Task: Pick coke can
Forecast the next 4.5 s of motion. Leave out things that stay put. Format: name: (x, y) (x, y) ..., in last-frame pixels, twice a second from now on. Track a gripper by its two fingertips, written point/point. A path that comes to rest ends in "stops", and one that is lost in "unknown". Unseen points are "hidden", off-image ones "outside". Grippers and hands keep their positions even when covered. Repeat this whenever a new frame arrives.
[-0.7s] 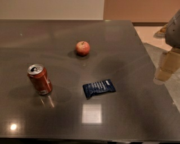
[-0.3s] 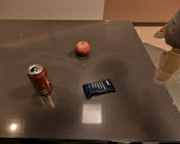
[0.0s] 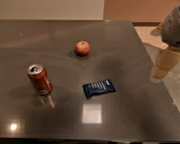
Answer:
robot gripper: (151, 34)/(154, 81) (140, 30)/(144, 77) (126, 29)/(131, 76) (116, 38)/(123, 84) (113, 52)/(123, 98) (108, 58)/(119, 103) (102, 54)/(114, 98) (94, 49)/(107, 94) (82, 44)/(96, 88) (74, 43)/(87, 85)

